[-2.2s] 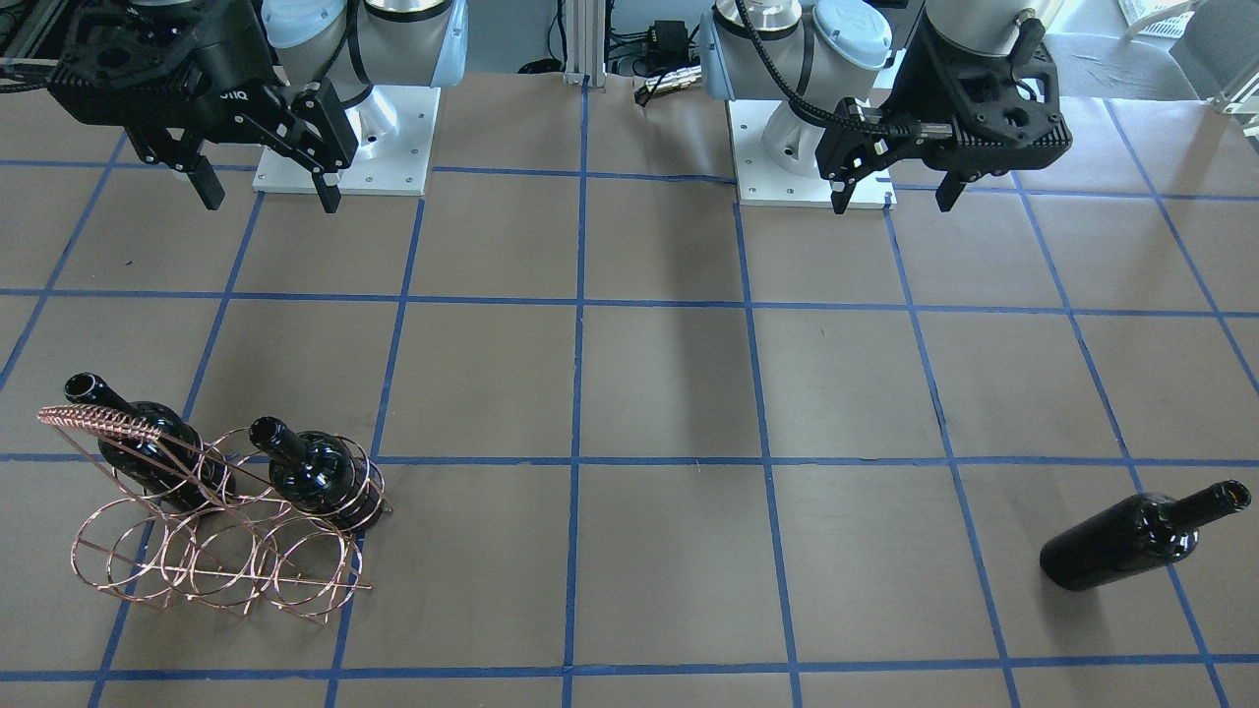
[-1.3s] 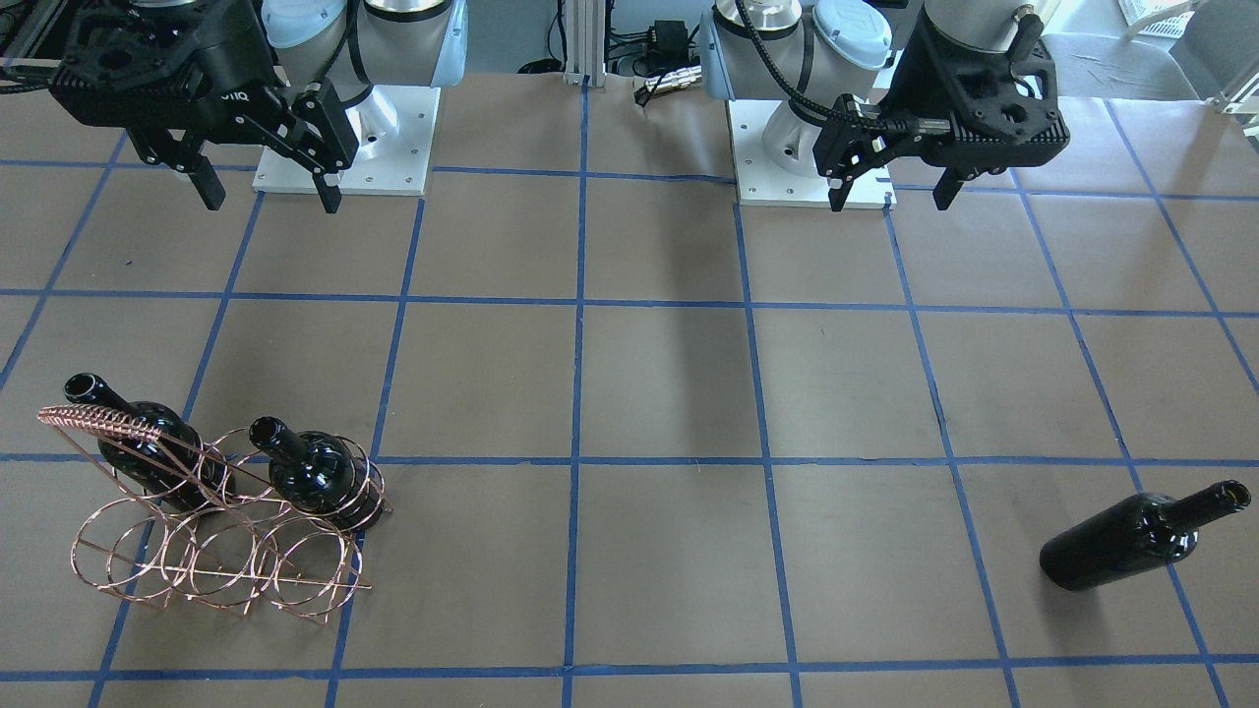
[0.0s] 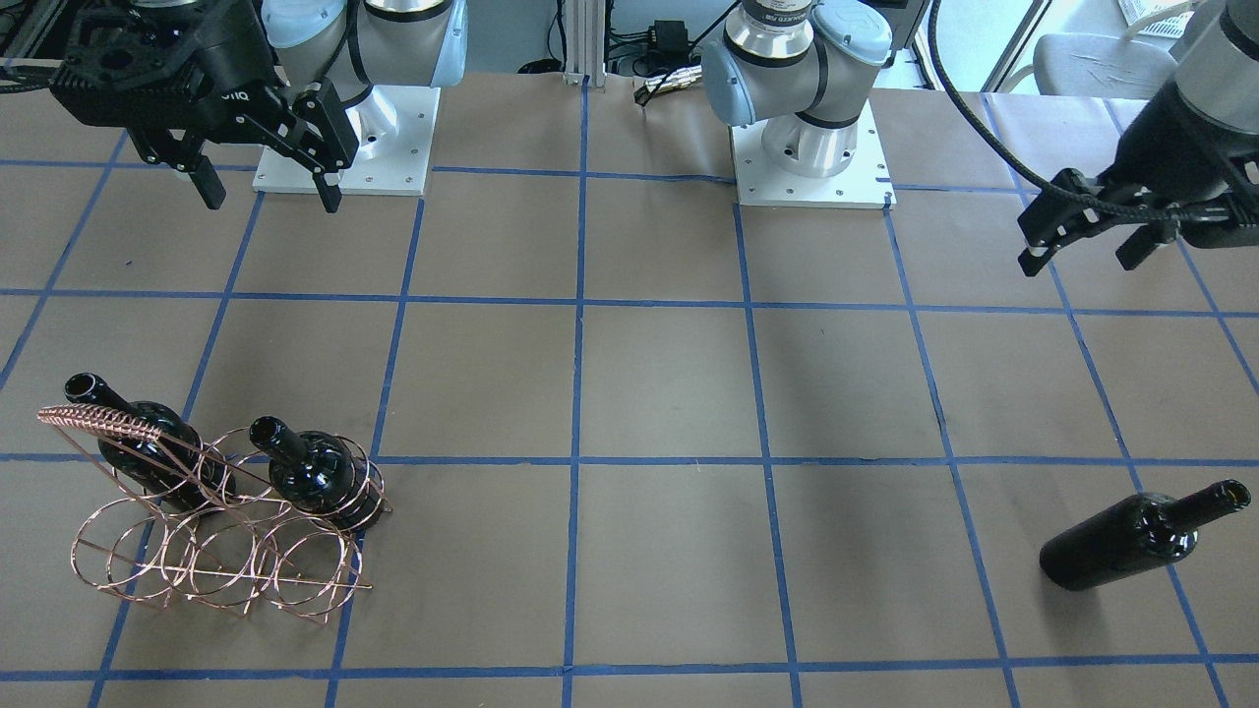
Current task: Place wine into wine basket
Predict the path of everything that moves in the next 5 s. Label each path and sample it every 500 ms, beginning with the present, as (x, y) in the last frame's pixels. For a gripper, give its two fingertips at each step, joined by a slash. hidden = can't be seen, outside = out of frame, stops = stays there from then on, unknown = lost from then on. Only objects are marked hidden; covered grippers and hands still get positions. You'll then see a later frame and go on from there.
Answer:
robot's left gripper: (1120, 263)/(1029, 269) (1257, 358)/(1159, 359) outside/(1193, 452) outside/(1171, 485) (1231, 498)/(1160, 494) (1231, 511)/(1166, 507) (1222, 514)/(1172, 511) (1229, 522)/(1182, 520) (1226, 523)/(1182, 521) (1209, 516)/(1177, 515) (1212, 508)/(1182, 506)

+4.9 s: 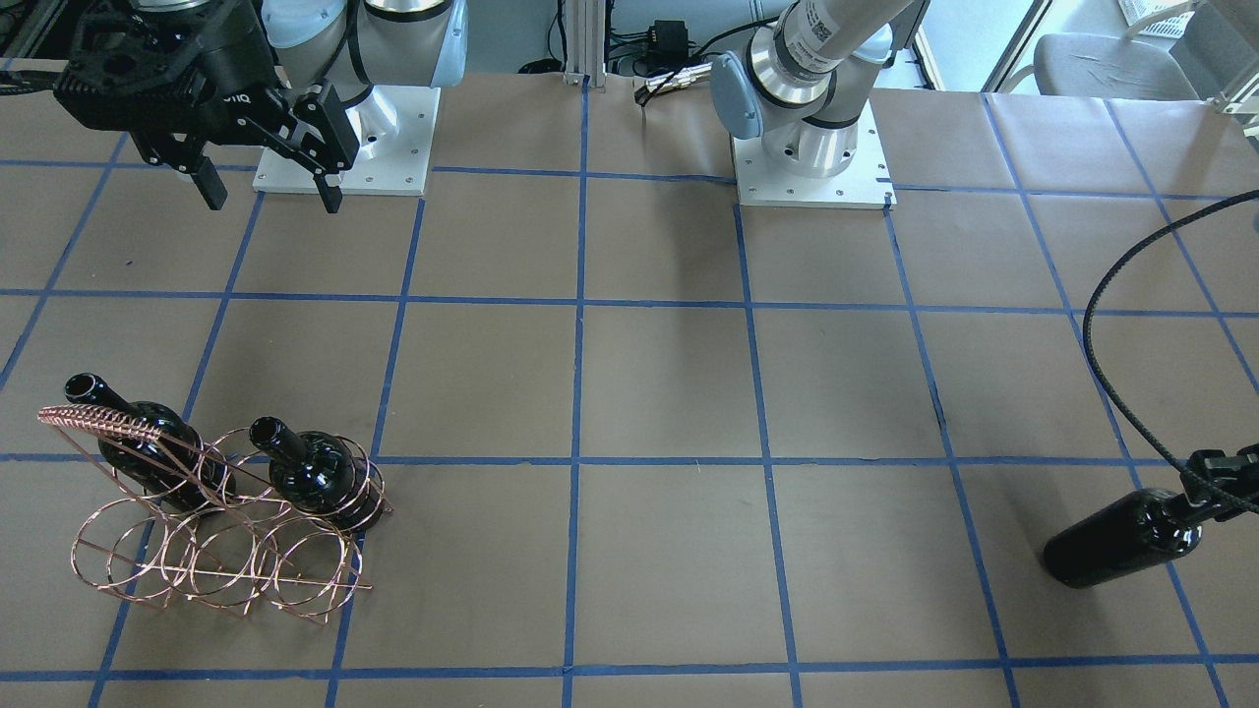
dark wine bottle: (1135, 535) (1055, 502) (968, 466) (867, 422) (766, 378) (691, 347) (684, 353) stops
robot's left gripper: (1210, 512)/(1180, 510) (1186, 489)/(1153, 487) (1018, 421)/(986, 420) (829, 358)/(798, 355) (729, 330)/(700, 326) (720, 321)/(692, 318) (718, 330)/(690, 326) (734, 322)/(671, 313) (766, 302)/(680, 290) (877, 307)/(784, 306) (987, 292)/(890, 297)

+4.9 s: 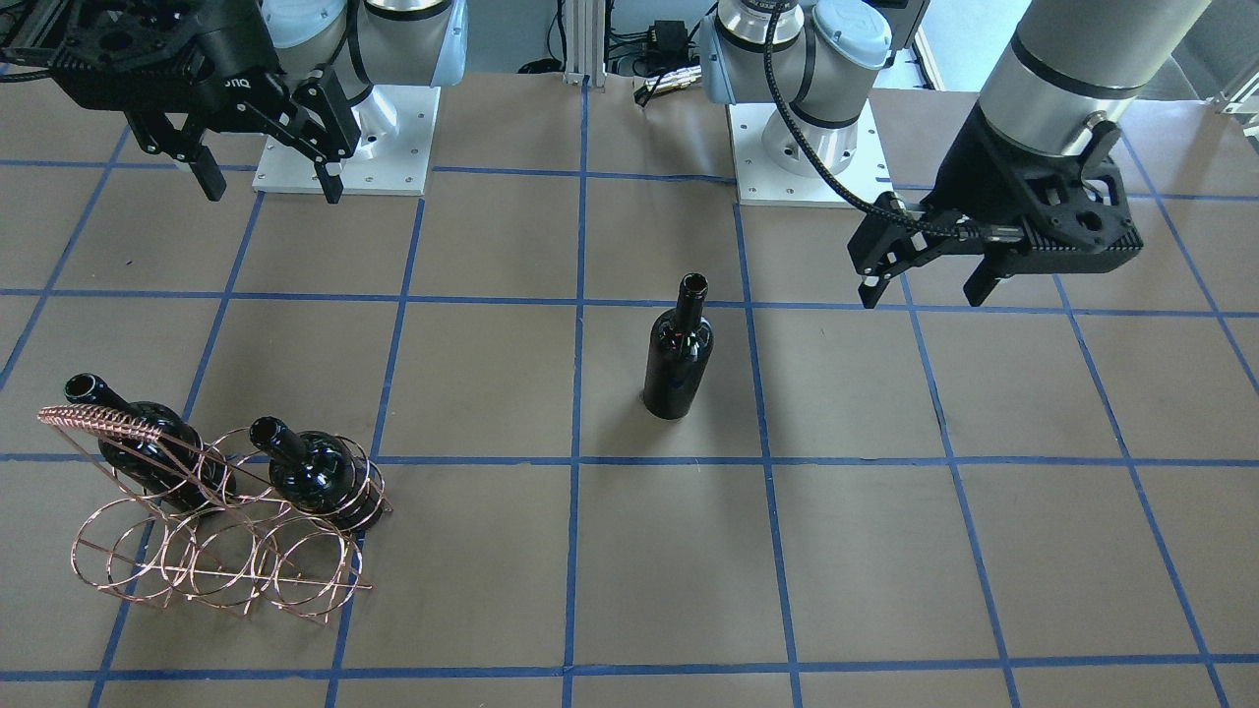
dark wine bottle: (679, 356) (679, 356) (679, 356) (679, 356) (679, 356) (679, 356) (679, 356) (679, 356) (680, 356) (652, 353) (574, 343)
robot's left gripper: (964, 299)/(868, 301) (1031, 272)/(934, 283) (1063, 257)/(965, 266) (1063, 249)/(967, 257) (1064, 246)/(967, 254) (1062, 244)/(965, 252) (1061, 241)/(964, 249) (1062, 238)/(966, 247) (1065, 236)/(968, 246) (1062, 236)/(965, 245) (1050, 235)/(954, 244)
robot's right gripper: (333, 201)/(223, 197) (338, 192)/(224, 190) (520, 218)/(414, 214) (690, 227)/(593, 217) (730, 268)/(638, 259) (733, 315)/(645, 309) (722, 335)/(639, 329) (723, 320)/(645, 315) (707, 314)/(671, 311) (705, 314)/(677, 312) (681, 307)/(652, 305)

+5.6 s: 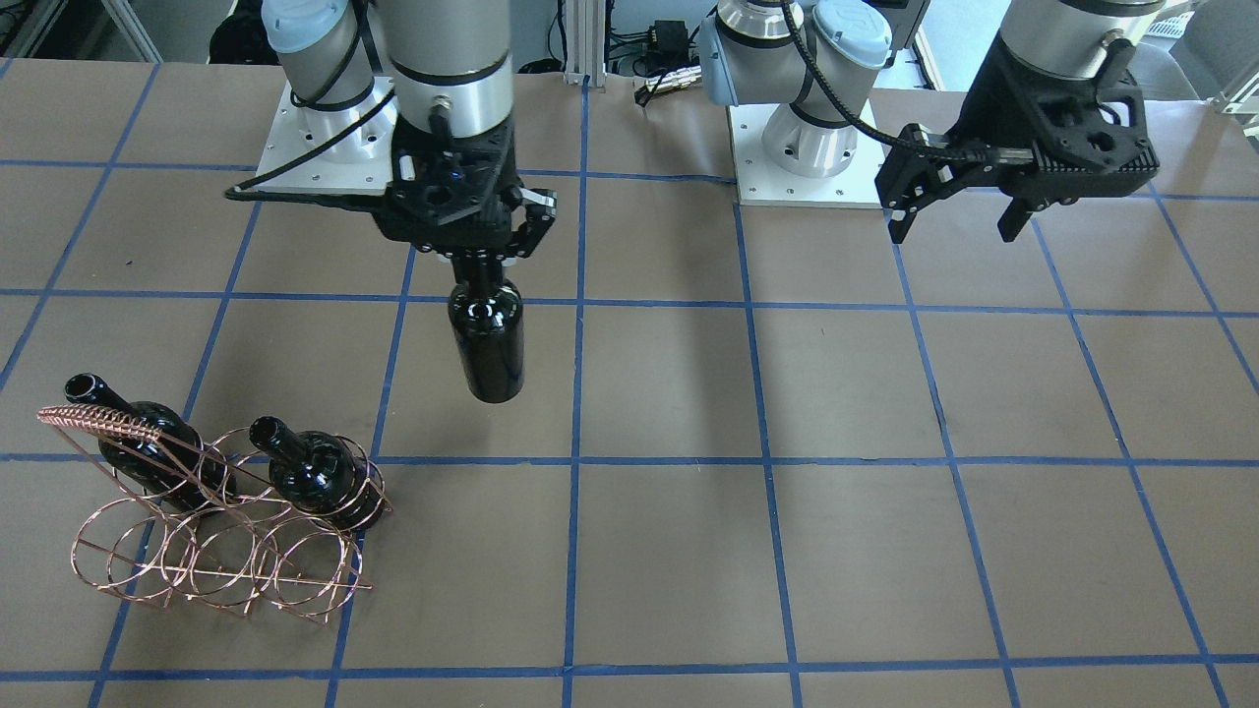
dark wine bottle: (486, 332) (306, 316) (238, 353) (198, 391) (202, 409) (206, 427) (212, 439) (219, 445) (226, 450) stops
robot's left gripper: (997, 235)/(897, 237) (957, 225)/(856, 224) (956, 220)/(855, 219) (958, 219)/(856, 219) (958, 232)/(858, 232) (955, 256)/(859, 257) (942, 271)/(848, 270) (941, 275)/(848, 275) (942, 280)/(848, 279) (935, 276)/(842, 274) (941, 269)/(846, 267)
robot's right gripper: (499, 276)/(466, 274) (296, 254)/(259, 253) (182, 267)/(142, 265) (152, 338)/(111, 338) (140, 367)/(99, 368) (143, 377)/(103, 378) (159, 396)/(121, 397) (188, 433)/(153, 434) (203, 441)/(166, 442) (205, 364)/(104, 366) (239, 246)/(122, 248)

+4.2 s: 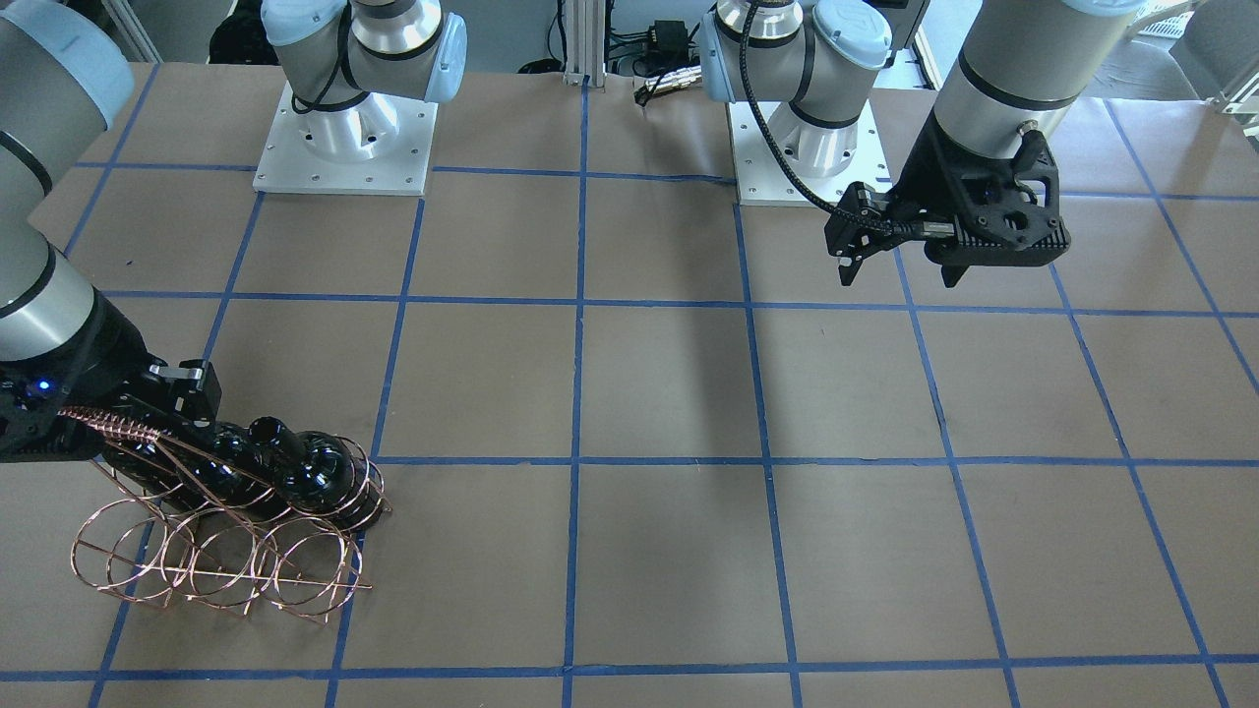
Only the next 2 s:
robot's left gripper: (940, 279)/(847, 278) (932, 275)/(839, 274) (943, 266)/(848, 264) (940, 262)/(846, 260) (930, 250)/(837, 247)
robot's right gripper: (204, 430)/(151, 432) (204, 319)/(92, 320) (289, 218)/(171, 222) (369, 201)/(257, 204) (361, 237)/(246, 240)

